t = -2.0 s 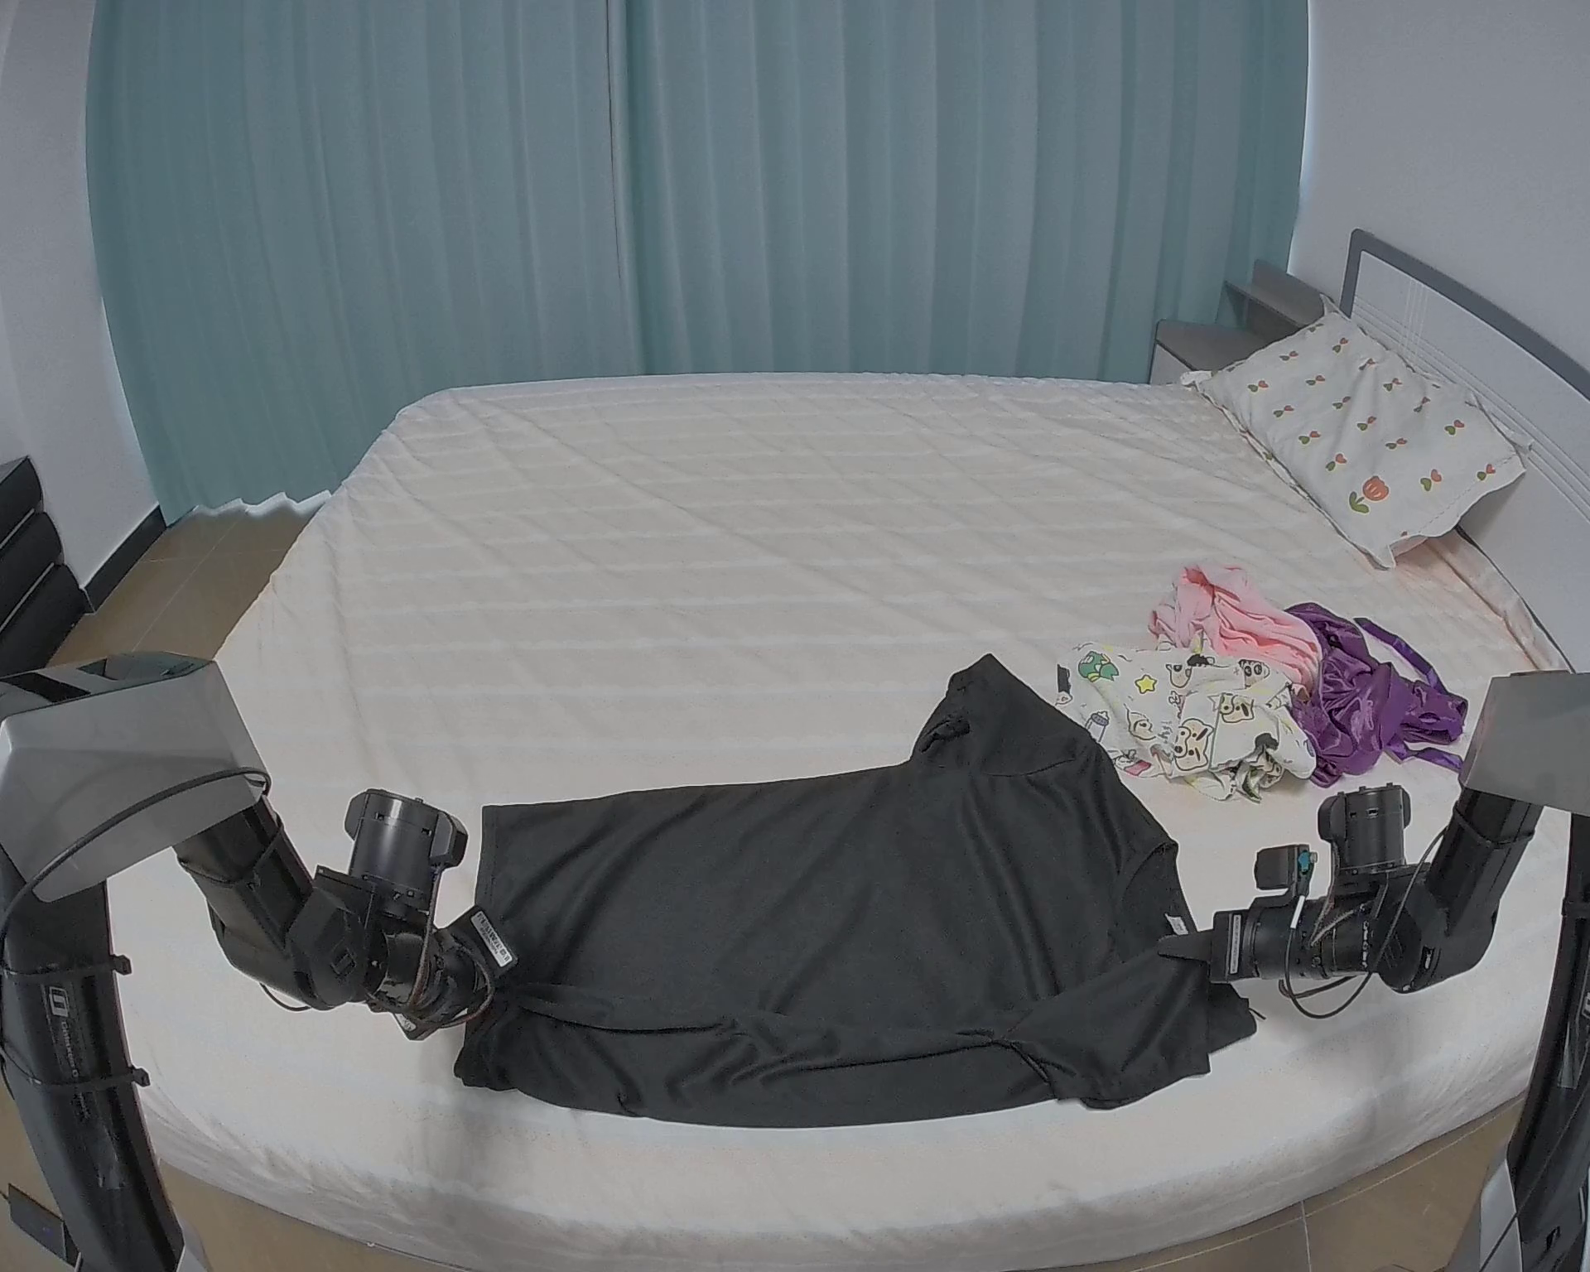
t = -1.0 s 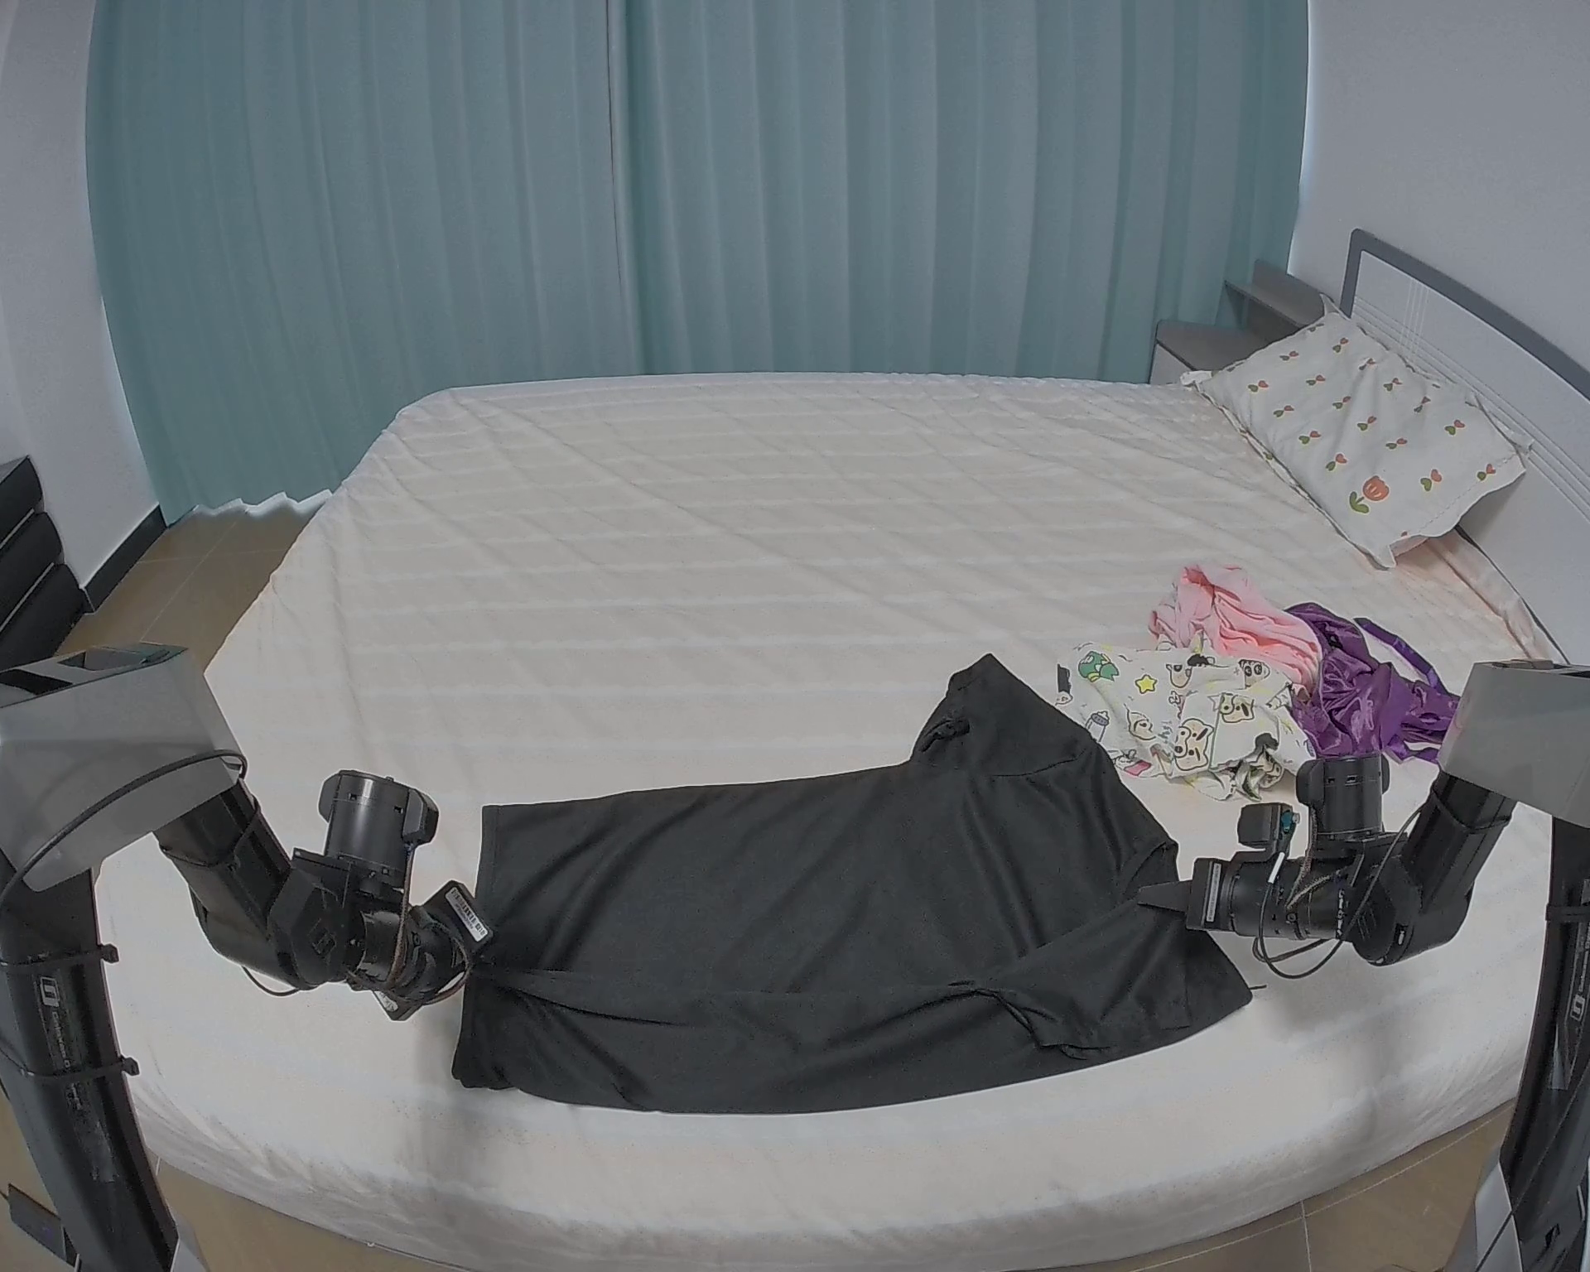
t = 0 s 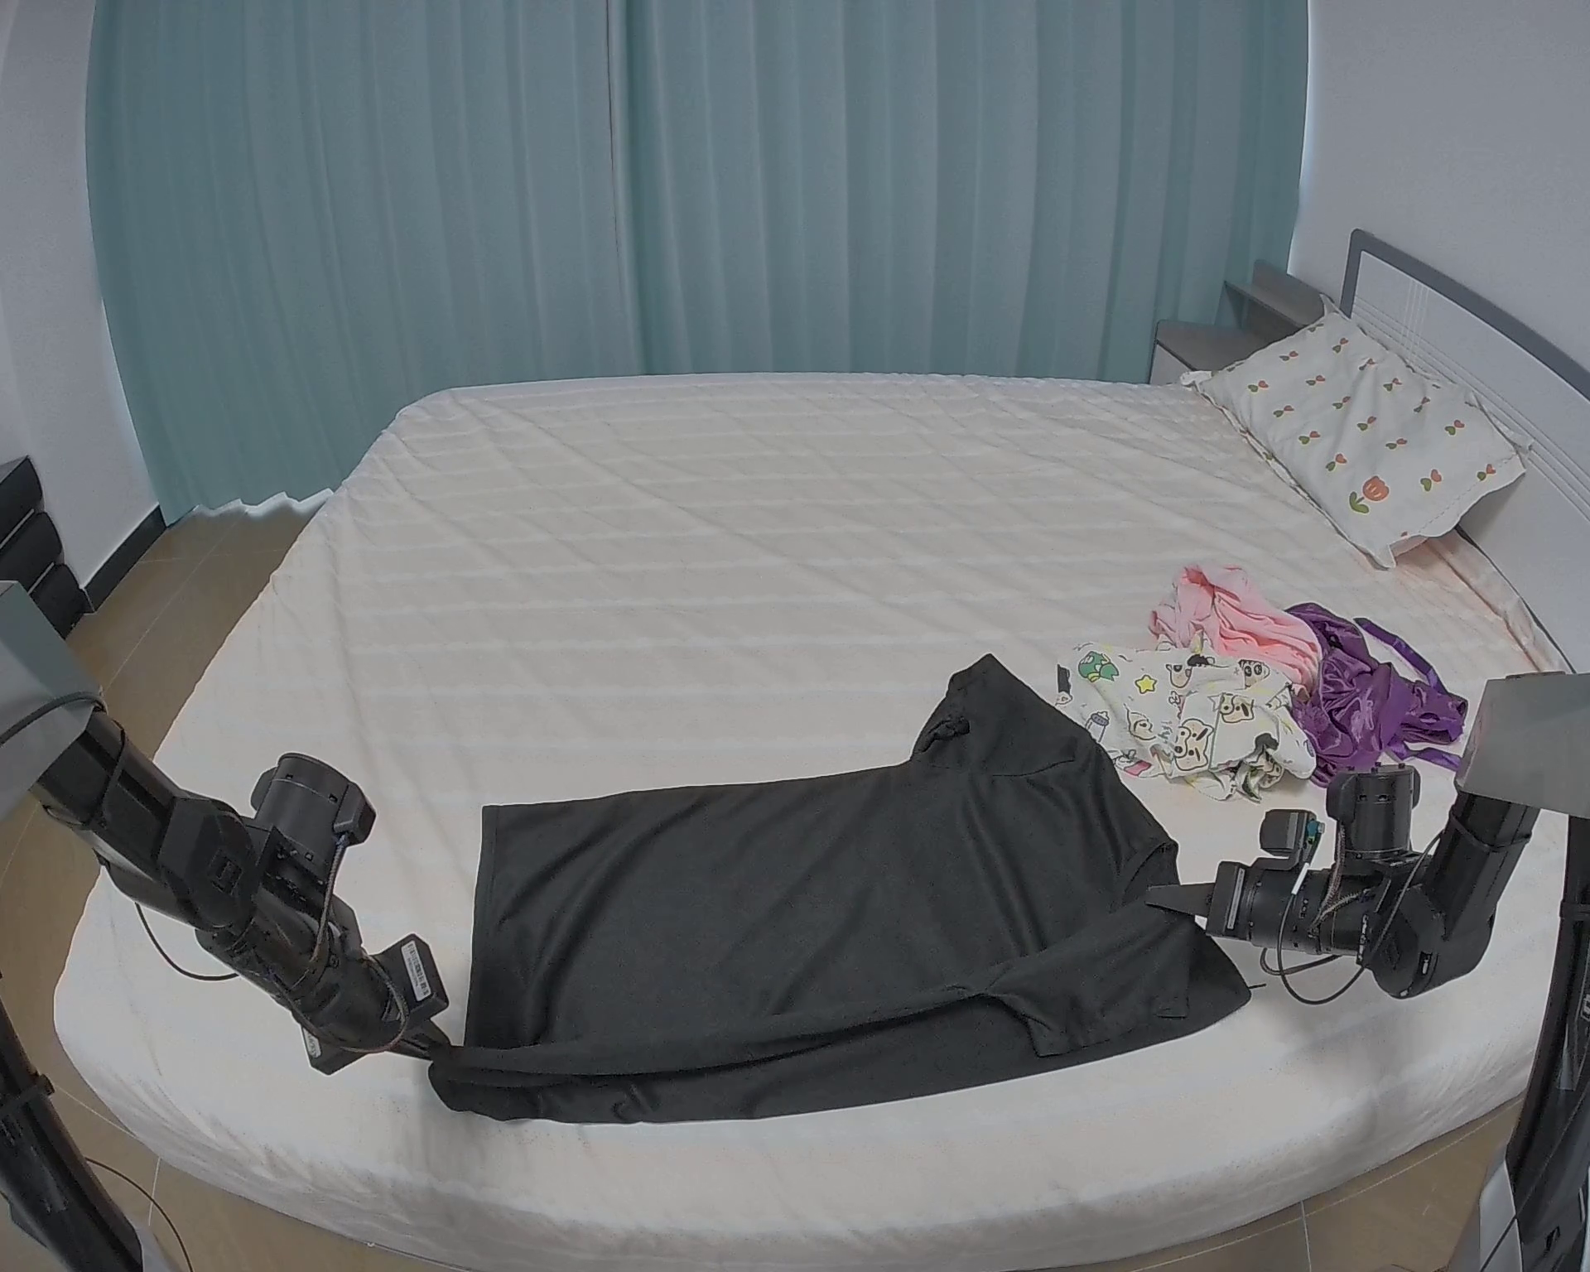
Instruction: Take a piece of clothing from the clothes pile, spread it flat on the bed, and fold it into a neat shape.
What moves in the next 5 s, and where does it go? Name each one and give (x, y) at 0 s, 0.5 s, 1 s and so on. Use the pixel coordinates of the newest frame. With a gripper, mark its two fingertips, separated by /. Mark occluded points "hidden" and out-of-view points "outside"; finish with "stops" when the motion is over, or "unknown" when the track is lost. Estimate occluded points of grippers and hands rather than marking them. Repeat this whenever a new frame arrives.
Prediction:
black T-shirt: (855, 919) (853, 921) (852, 921) (852, 918) (852, 916) (852, 914) (852, 914) (852, 914) (852, 942) (850, 965) (820, 973)
robot's left gripper: (442, 1054)/(448, 1050) (431, 1116)/(437, 1113) (426, 1064)/(432, 1061) (433, 1012)/(439, 1008) (446, 986)/(452, 983) (455, 978)/(461, 975) (439, 989)/(485, 971) (441, 1013)/(531, 954) (439, 1009)/(516, 933) (435, 1017)/(512, 940) (422, 1028)/(504, 957)
robot's right gripper: (1152, 891)/(1155, 892) (1178, 898)/(1180, 899) (1198, 878)/(1201, 878) (1184, 881)/(1187, 881) (1164, 888)/(1166, 888) (1151, 897)/(1154, 898) (1136, 896)/(1158, 902) (1141, 854)/(1180, 890) (1134, 864)/(1169, 906) stops

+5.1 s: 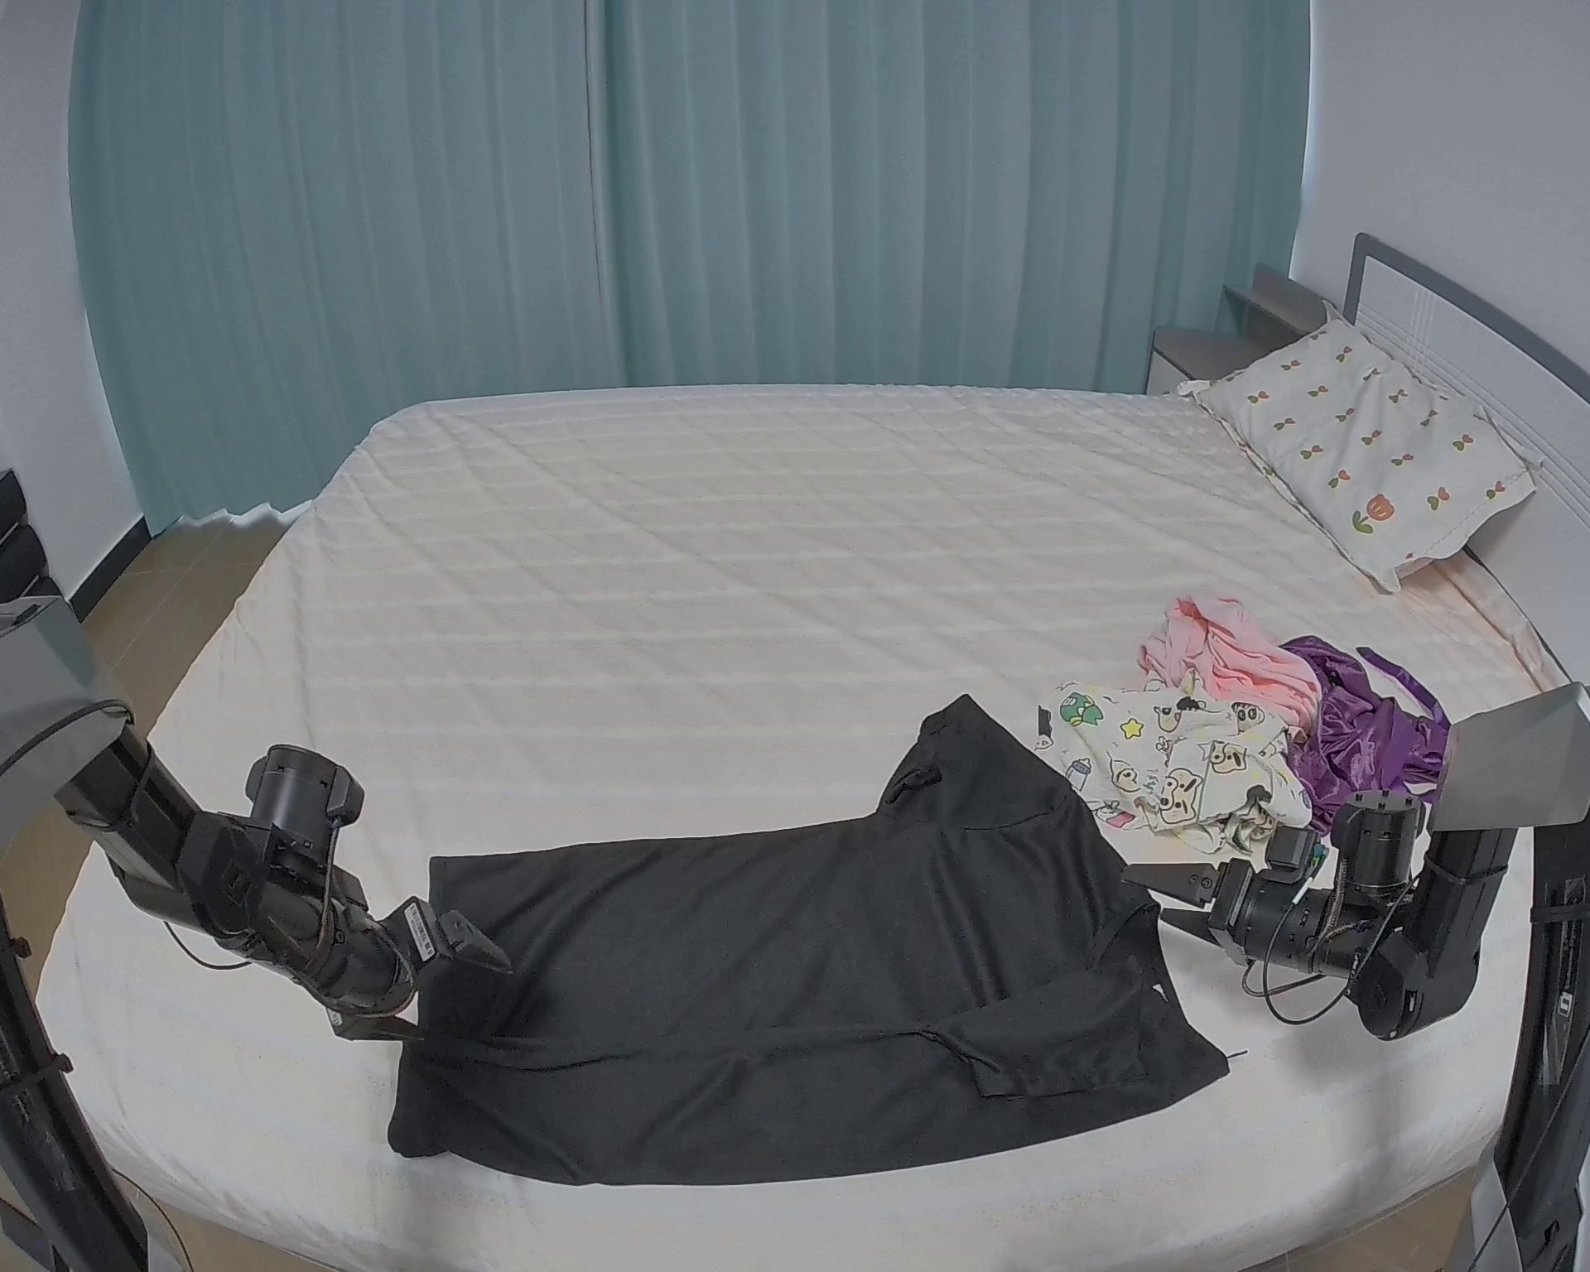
black T-shirt: (812, 974) (814, 933) (815, 888) (815, 857) (815, 857) (813, 857) (812, 857) (812, 857) (811, 881) (812, 941) (797, 953)
robot's left gripper: (415, 1030)/(501, 967) (400, 1050)/(489, 993) (397, 1063)/(487, 1007) (401, 1028)/(489, 973) (420, 1033)/(501, 987) (447, 1025)/(452, 1022) (439, 1052)/(445, 1050) (405, 1032)/(497, 981) (399, 981)/(477, 911) stops

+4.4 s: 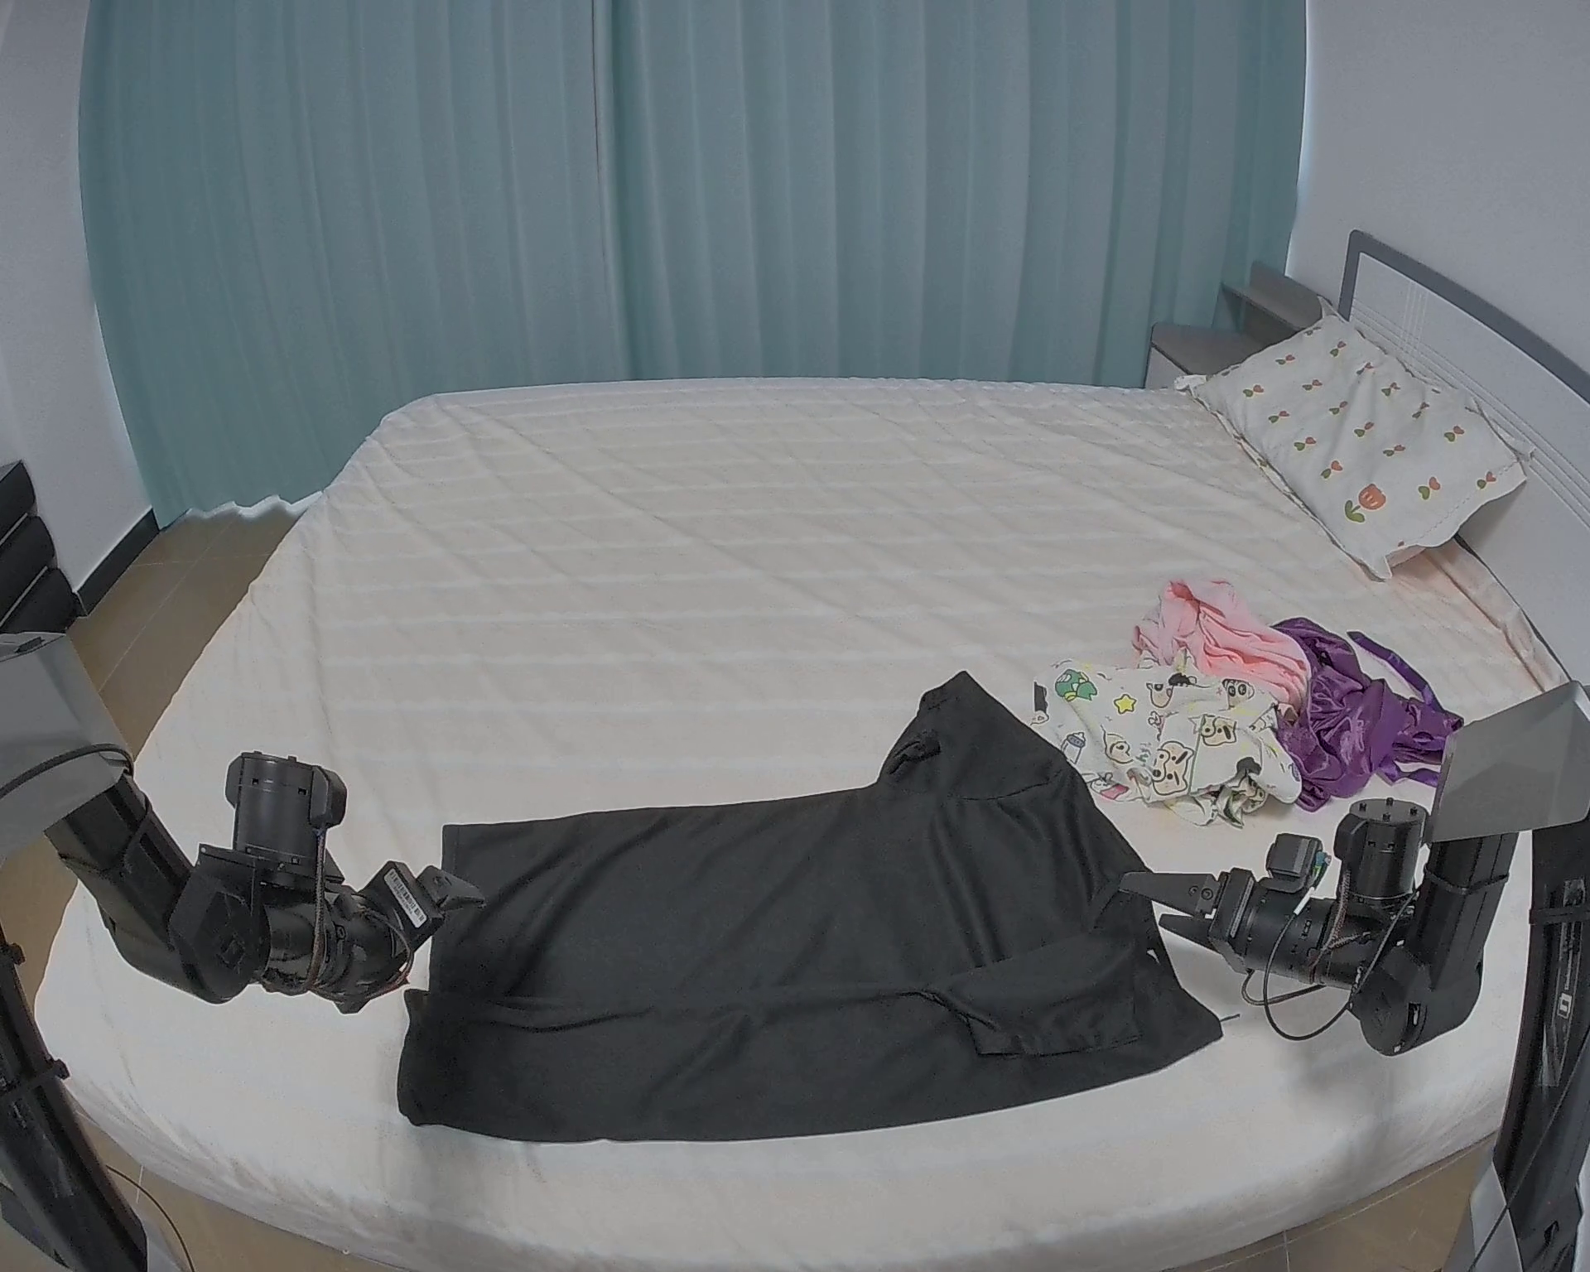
black T-shirt: (815, 939) (800, 950) (785, 962) (785, 981) stops
robot's left gripper: (404, 975)/(478, 900) (408, 979)/(481, 904) (396, 936)/(460, 853) (396, 932)/(457, 848) (375, 901)/(432, 823) (387, 868)/(453, 816) (396, 884)/(463, 842) (428, 869)/(445, 859) (426, 868)/(429, 865) stops
robot's right gripper: (1127, 879)/(1163, 917) (1127, 880)/(1163, 918) (1126, 880)/(1162, 918) (1125, 882)/(1161, 920) (1124, 882)/(1160, 920) (1123, 881)/(1159, 919) (1121, 882)/(1157, 919) (1098, 875)/(1137, 910) (1034, 815)/(1094, 858) (980, 765)/(1060, 801) (963, 764)/(1044, 796)

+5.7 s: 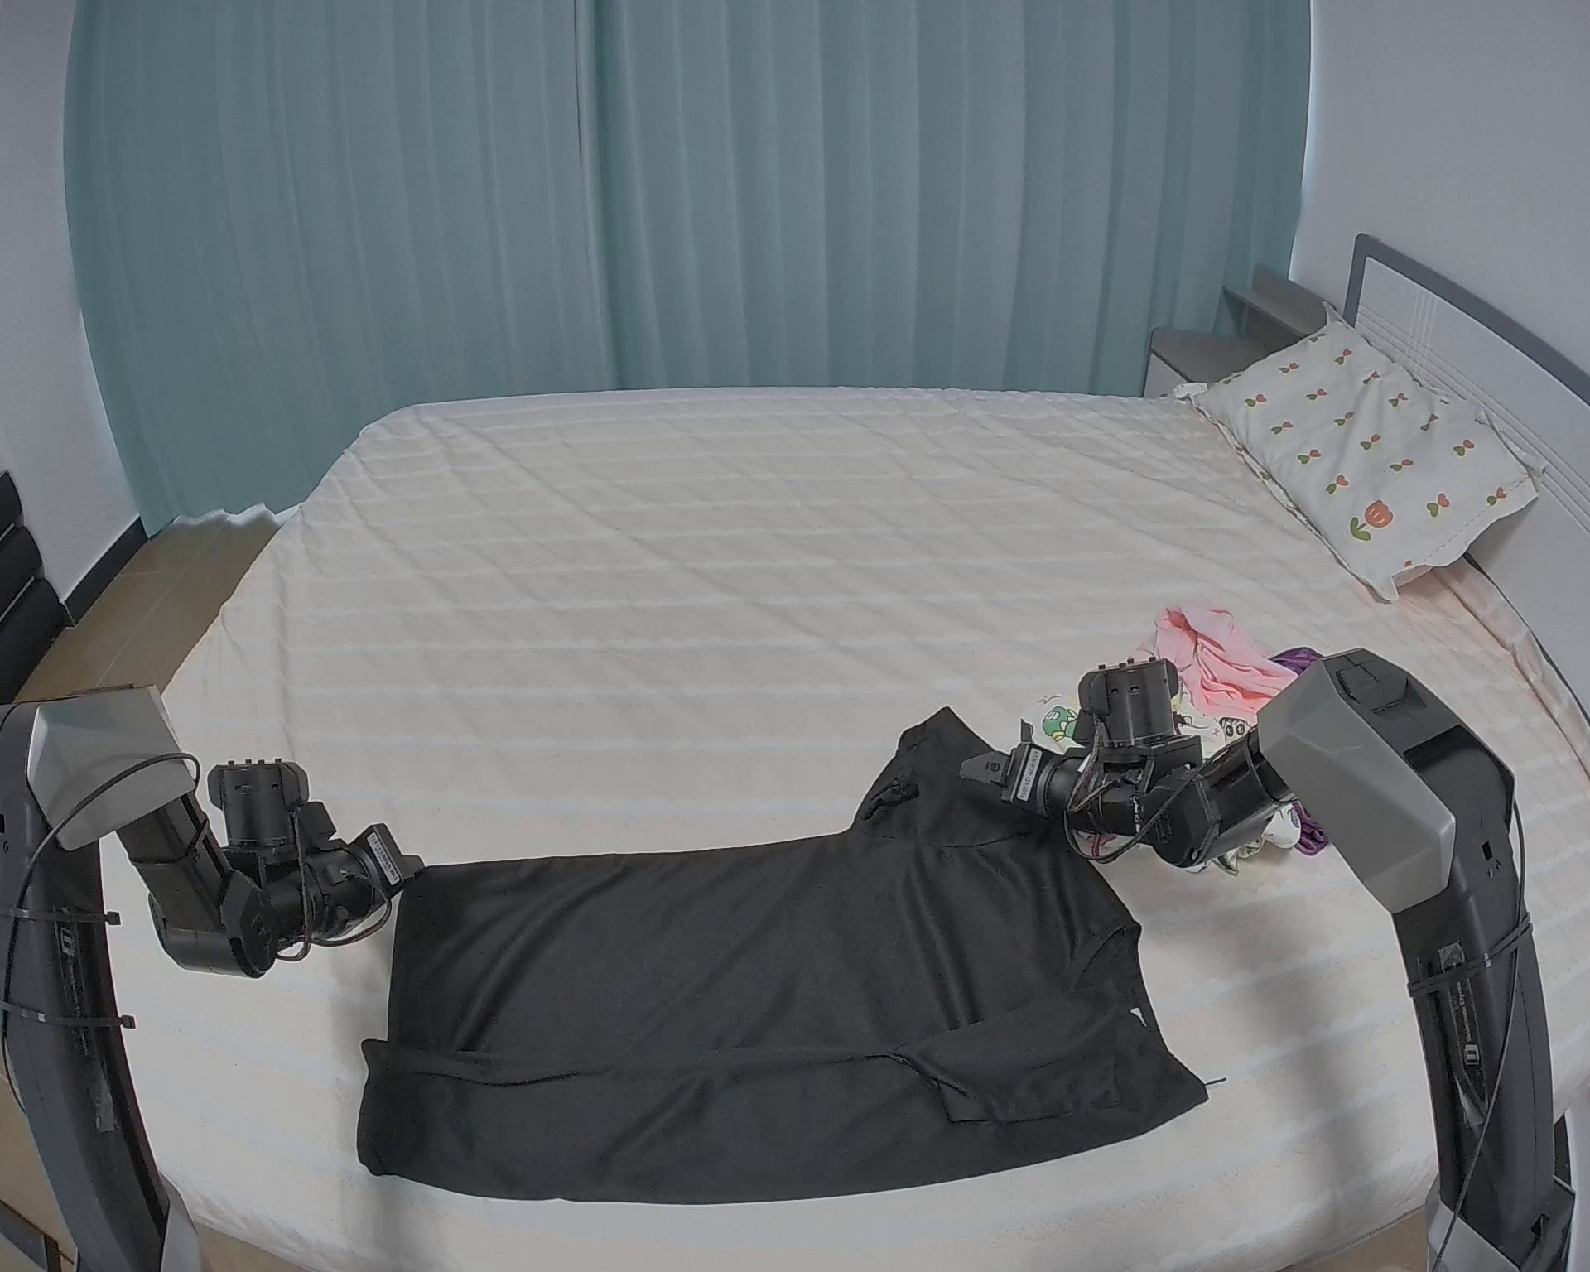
robot's left gripper: (416, 866)/(419, 863) (416, 868)/(419, 865) (415, 868)/(419, 865) (414, 867)/(418, 864) (397, 850)/(401, 847) (385, 842)/(388, 839) (378, 838)/(381, 835) (368, 816)/(371, 812) (350, 812)/(353, 808) (350, 827)/(353, 824) (357, 914)/(361, 912)
robot's right gripper: (970, 767)/(1049, 798) (975, 765)/(1053, 797) (975, 775)/(1053, 806) (1002, 792)/(1024, 801) (1020, 772)/(1025, 774) (1044, 767)/(1049, 769) (1046, 751)/(1050, 752) (1049, 742)/(1053, 743) (1055, 751)/(1059, 752) (1067, 787)/(1071, 788) (1080, 858)/(1085, 859)

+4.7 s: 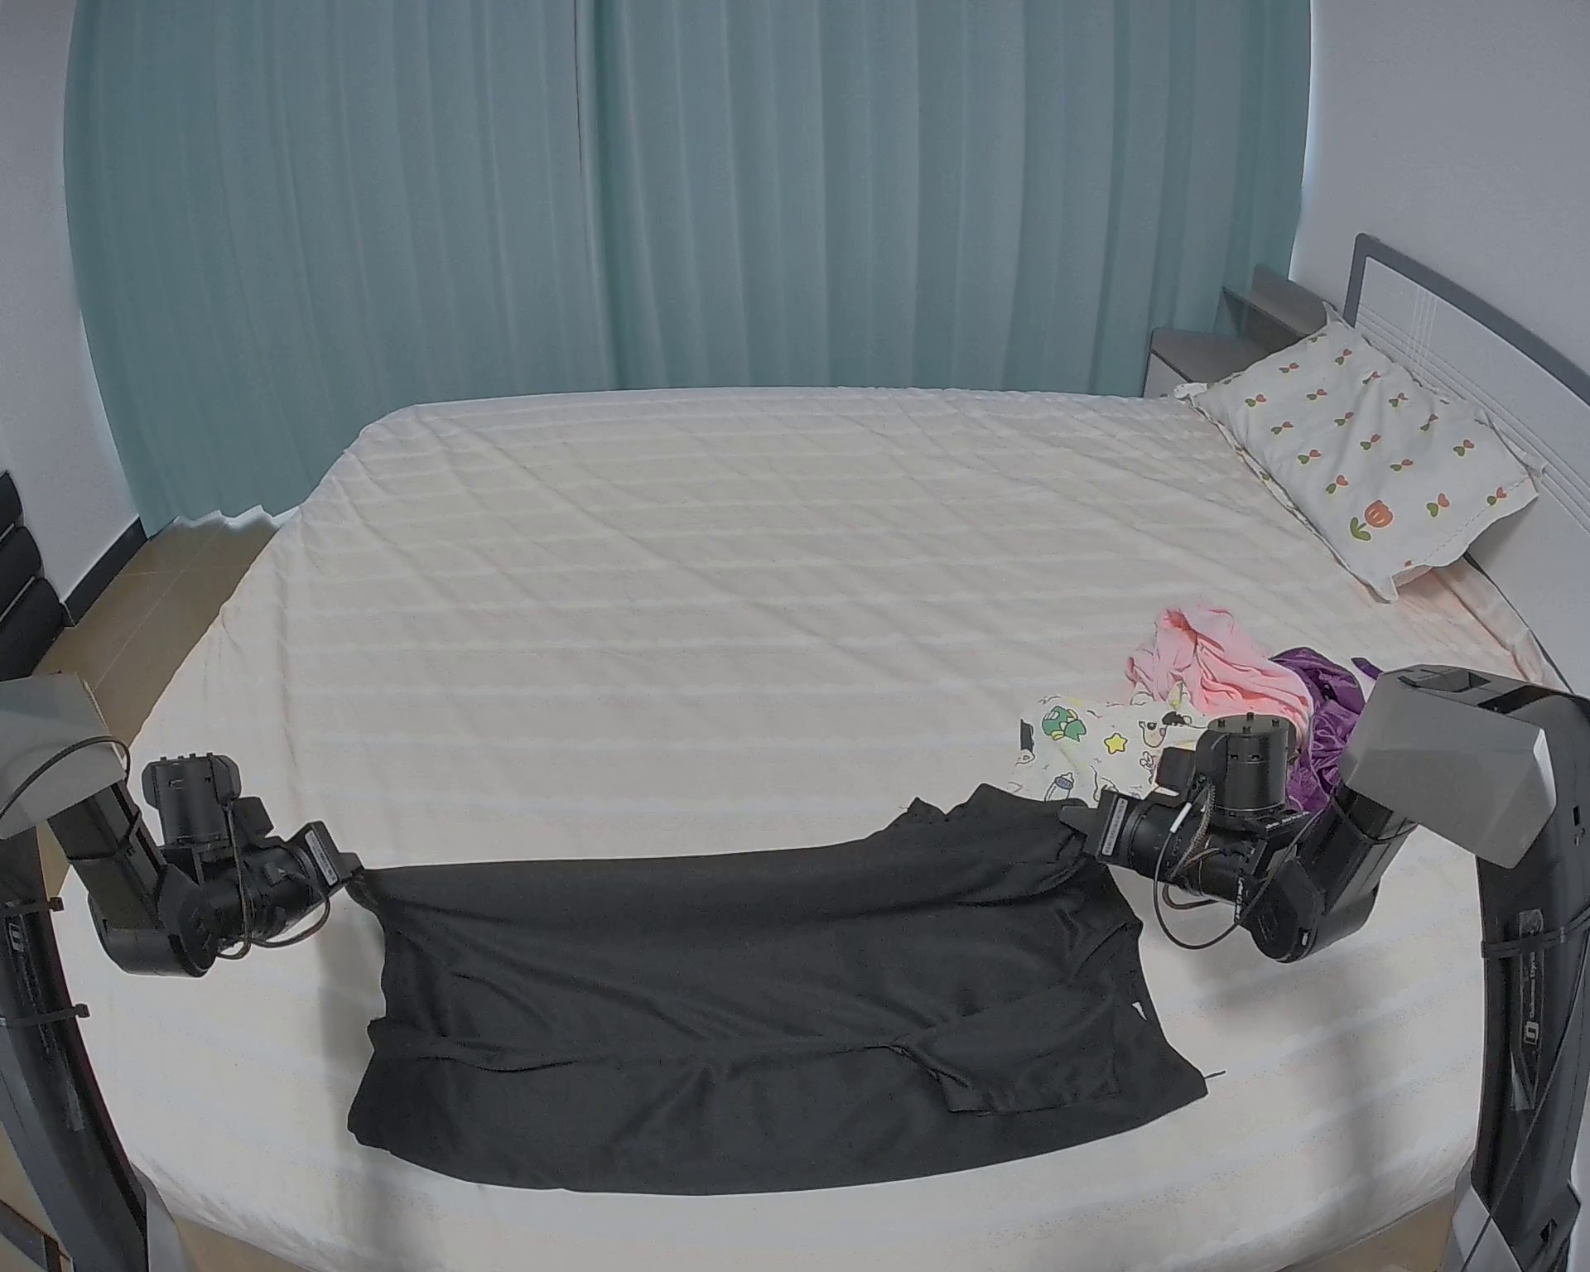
black T-shirt: (780, 1004) (777, 1020) (774, 1036) (773, 1046) stops
robot's left gripper: (352, 866)/(355, 863) (360, 952)/(364, 951) (353, 1006)/(381, 999) (312, 1015)/(378, 977) (318, 950)/(362, 872) (332, 954)/(378, 879) (334, 963)/(380, 888) (335, 972)/(382, 898) (336, 976)/(384, 904) stops
robot's right gripper: (1073, 811)/(1077, 812) (1089, 903)/(1094, 903) (1097, 953)/(1105, 953) (1068, 927)/(1144, 932) (1019, 913)/(1103, 923) (1020, 931)/(1106, 936) (1023, 944)/(1106, 945) (1094, 982)/(1099, 982) (1066, 989)/(1136, 981) (1022, 915)/(1115, 916) (1005, 950)/(1098, 948)

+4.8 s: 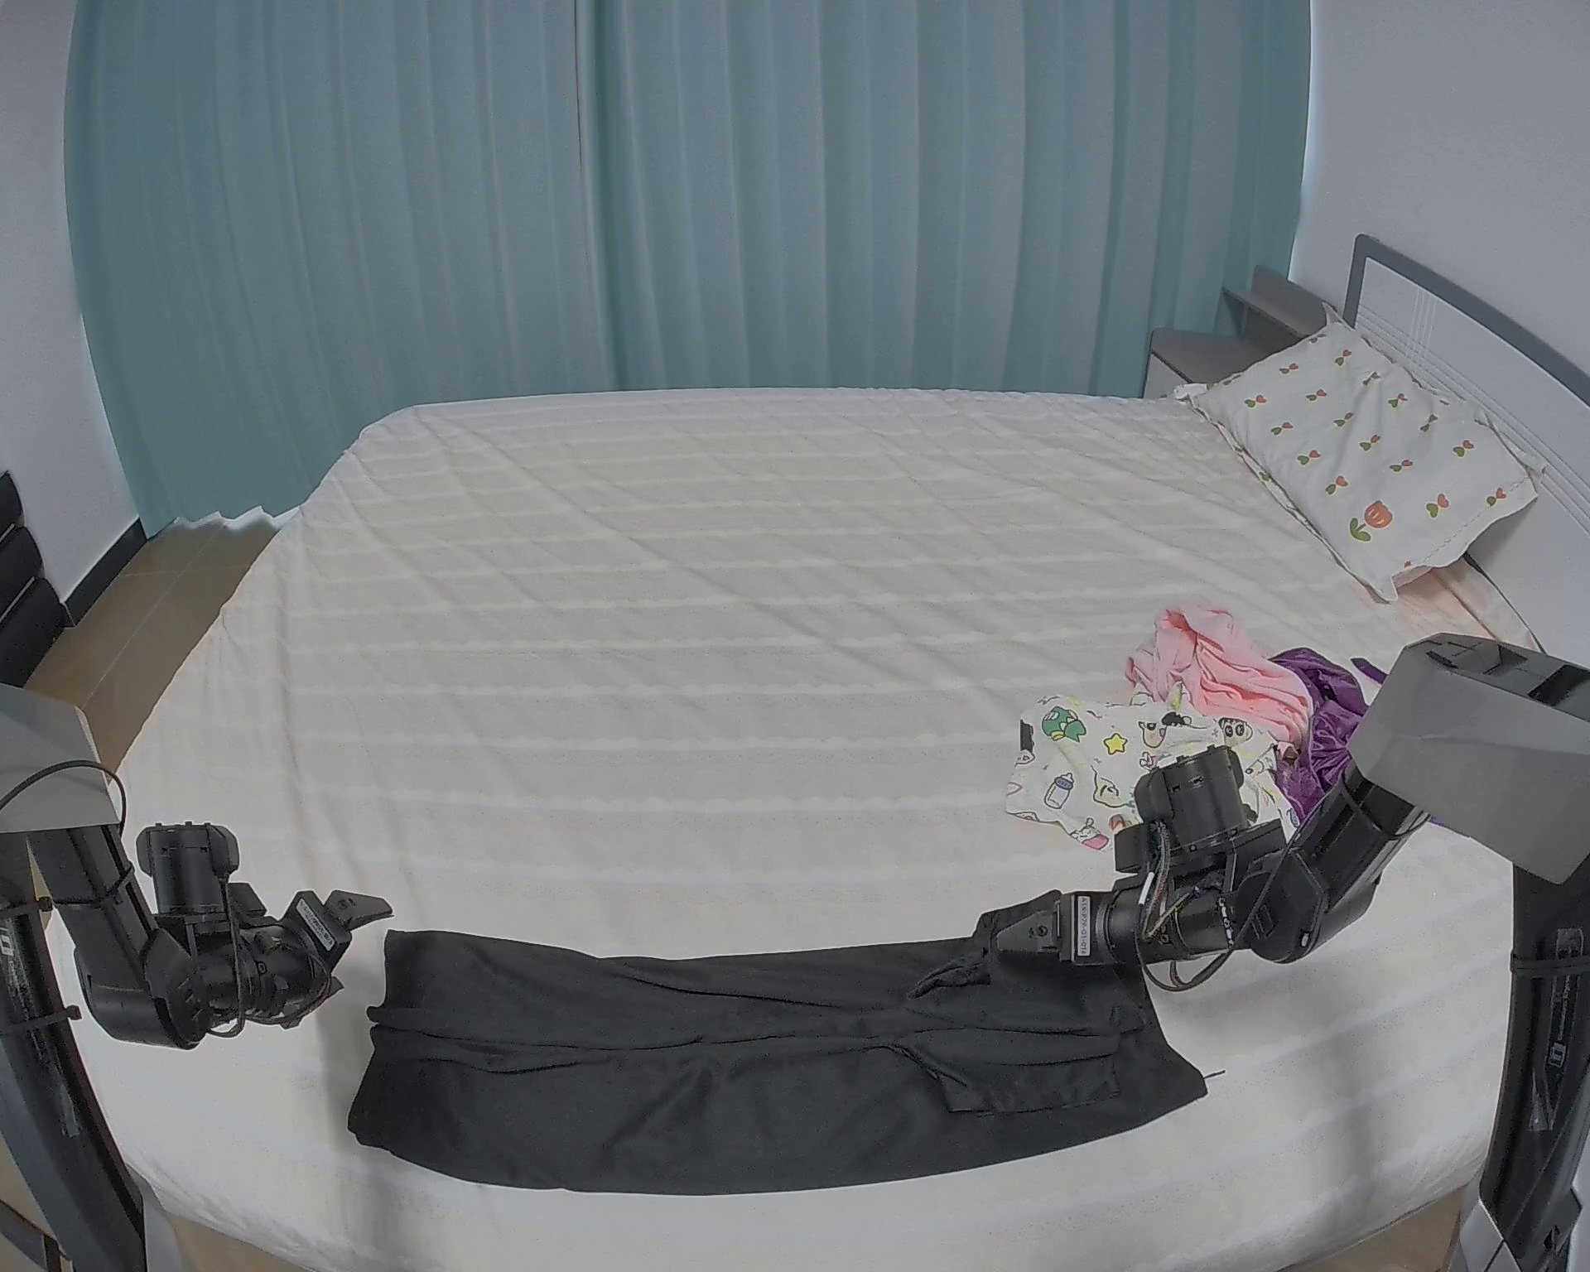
robot's left gripper: (338, 981)/(387, 910) (339, 984)/(388, 912) (339, 984)/(388, 913) (338, 969)/(389, 898) (370, 949)/(433, 889) (405, 935)/(411, 931) (397, 907)/(401, 903) (398, 906)/(401, 902) (397, 904)/(400, 900) (387, 898)/(390, 894) (384, 900)/(387, 897)
robot's right gripper: (1005, 935)/(1099, 935) (1059, 973)/(1085, 972) (1087, 988)/(1092, 988) (1049, 983)/(1143, 988) (1055, 923)/(1141, 953) (1062, 897)/(1149, 928) (1054, 900)/(1143, 930) (1059, 899)/(1147, 927) (1062, 905)/(1125, 922) (1098, 895)/(1102, 897) (1113, 882)/(1117, 885)

